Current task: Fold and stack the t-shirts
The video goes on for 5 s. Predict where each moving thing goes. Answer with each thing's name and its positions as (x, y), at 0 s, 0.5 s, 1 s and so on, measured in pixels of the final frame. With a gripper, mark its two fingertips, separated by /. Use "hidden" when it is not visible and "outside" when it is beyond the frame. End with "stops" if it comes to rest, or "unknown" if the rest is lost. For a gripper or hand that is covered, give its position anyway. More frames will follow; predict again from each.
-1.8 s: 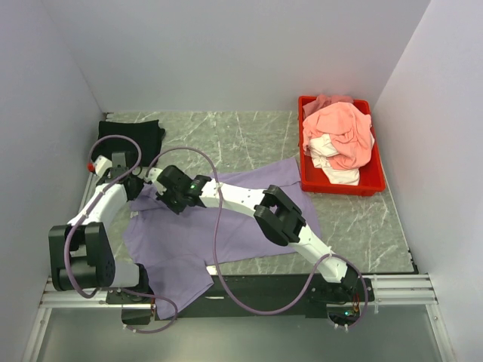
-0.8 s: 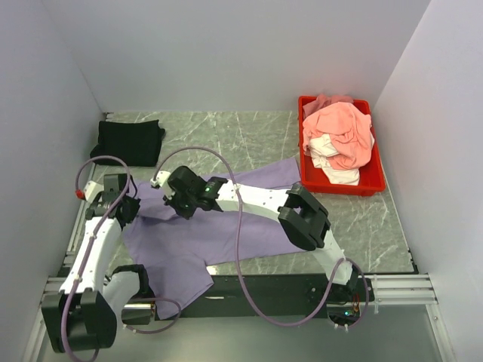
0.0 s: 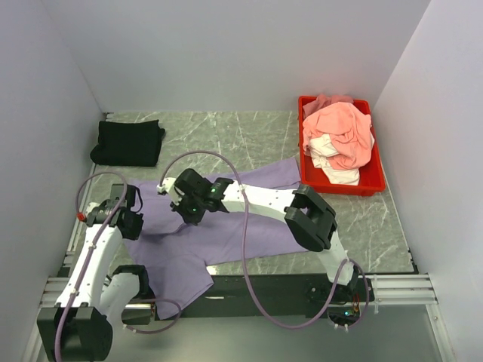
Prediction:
robot's left gripper: (138, 231)/(138, 230) (134, 247)/(141, 222) (134, 218)/(143, 192) (144, 208)/(157, 187) (137, 196)/(151, 176) (135, 189)/(150, 171) (135, 190)/(151, 172) (152, 215)/(172, 197) (169, 276)/(194, 261) (170, 286)/(188, 274) (171, 288)/(183, 278)
robot's right gripper: (186, 222)/(186, 222) (188, 226)/(193, 218) (211, 190)/(228, 179) (251, 176)/(270, 173) (251, 178)/(270, 176) (251, 178)/(269, 177) (253, 178)/(272, 176) (255, 166)/(275, 164) (256, 171)/(276, 169) stops

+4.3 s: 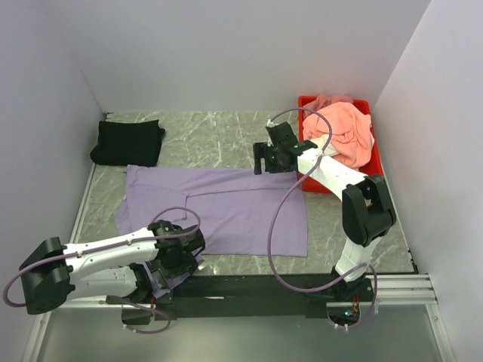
purple t-shirt: (203, 219) (203, 219) (203, 219) (203, 219) (204, 218) (204, 218) (205, 216) (206, 215) (207, 213) (207, 208) (207, 202)
robot's left gripper: (168, 287)/(189, 274) (171, 287)/(186, 276) (170, 288)/(176, 284) (174, 286)/(174, 286) (179, 274)/(179, 274) (176, 267)/(176, 267) (171, 263)/(171, 263) (169, 258)/(169, 258) (166, 252)/(166, 252) (162, 233)/(162, 233) (161, 212)/(161, 212)
robot's right gripper: (256, 172)/(276, 170) (256, 172)/(276, 171) (257, 176)/(277, 174) (270, 190)/(291, 191) (275, 236)/(297, 236) (286, 249)/(306, 252) (292, 249)/(304, 251) (294, 251)/(306, 254) (300, 251)/(300, 251) (294, 227)/(294, 227) (296, 205)/(296, 205)

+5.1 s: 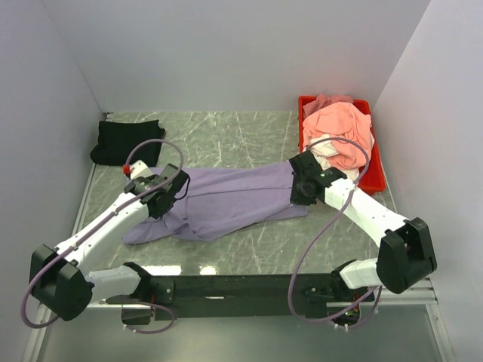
robot's left gripper: (160, 206)/(160, 206) (150, 196)/(150, 196) (142, 192)/(142, 192) (133, 200)/(133, 200) (135, 192)/(135, 192) (143, 179)/(143, 179) (152, 173)/(152, 173) (146, 170)/(163, 161) (140, 177)/(161, 162) (146, 211)/(165, 194) (143, 225)/(160, 205)
robot's right gripper: (296, 202)/(296, 202) (296, 194)/(296, 194) (299, 197)/(299, 197) (301, 214)/(301, 214) (297, 199)/(297, 199) (296, 190)/(296, 190) (295, 190)/(295, 190) (288, 178)/(302, 180) (264, 186)/(281, 184) (259, 209)/(276, 207) (259, 220)/(275, 217)

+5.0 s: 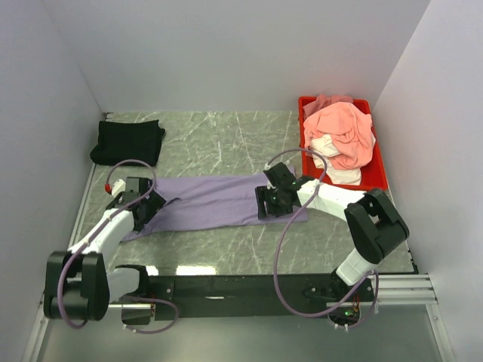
purple t-shirt: (212, 203) (211, 206) (210, 206) (210, 206) (210, 206) (210, 206) (227, 213) (251, 219) (241, 202) (234, 190) (233, 186)
robot's left gripper: (143, 224)/(160, 205) (147, 208)/(164, 189) (156, 205)/(173, 188) (163, 181)/(179, 164) (158, 177)/(176, 160) (151, 203)/(168, 185) (166, 201)/(185, 185) (220, 176)/(241, 168) (227, 145)/(245, 136) (228, 135)/(244, 124) (234, 129)/(247, 117)
robot's right gripper: (259, 218)/(275, 216) (258, 225)/(275, 222) (263, 224)/(280, 223) (265, 223)/(282, 221) (265, 208)/(283, 206) (250, 180)/(266, 180) (260, 207)/(277, 206) (255, 245)/(271, 241) (237, 243)/(252, 239) (227, 245)/(241, 241) (227, 238)/(242, 234)

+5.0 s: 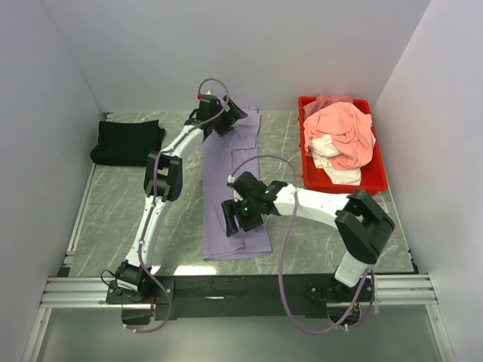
purple t-shirt: (233, 186) (233, 186) (233, 186) (233, 186) (233, 186) (233, 186) (233, 188) (232, 177) (232, 168) (232, 162) (232, 158)
robot's left gripper: (234, 128)/(247, 115) (222, 117)/(242, 107) (200, 228)/(224, 219) (201, 254)/(218, 248) (203, 257)/(206, 257) (206, 257)/(206, 257) (204, 259)/(204, 259) (207, 232)/(207, 232) (199, 181)/(199, 181) (205, 158)/(205, 158) (206, 157)/(206, 157)
robot's right gripper: (227, 235)/(243, 230) (251, 211)/(268, 208) (261, 237)/(278, 235) (259, 246)/(275, 246) (259, 250)/(273, 250) (264, 255)/(264, 255) (261, 261)/(261, 261) (260, 228)/(260, 228) (259, 182)/(259, 182) (258, 164)/(258, 164) (259, 162)/(259, 162)

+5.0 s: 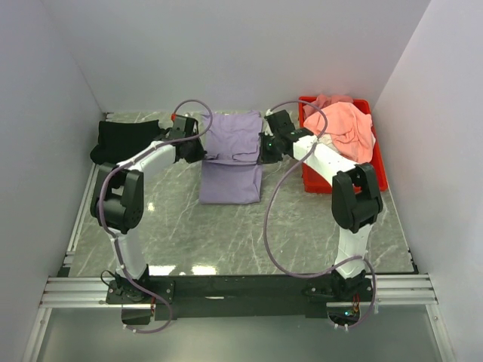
purple t-shirt: (232, 158) (232, 158) (232, 158) (232, 158) (232, 158) (232, 158) (232, 158) (231, 165) (227, 191) stops
robot's left gripper: (205, 157)/(205, 157) (205, 158)/(207, 158) (191, 162)/(212, 153) (179, 193)/(198, 181) (185, 205)/(204, 193) (199, 200)/(206, 196) (205, 199)/(205, 199) (194, 190)/(194, 190) (177, 192)/(177, 192) (183, 183)/(183, 183) (190, 164)/(190, 164)
robot's right gripper: (258, 162)/(258, 162) (258, 160)/(258, 160) (252, 155)/(265, 155) (238, 180)/(253, 179) (253, 201)/(268, 202) (255, 200)/(264, 201) (257, 201)/(257, 201) (254, 201)/(254, 201) (250, 221)/(250, 221) (257, 211)/(257, 211) (262, 193)/(262, 193)

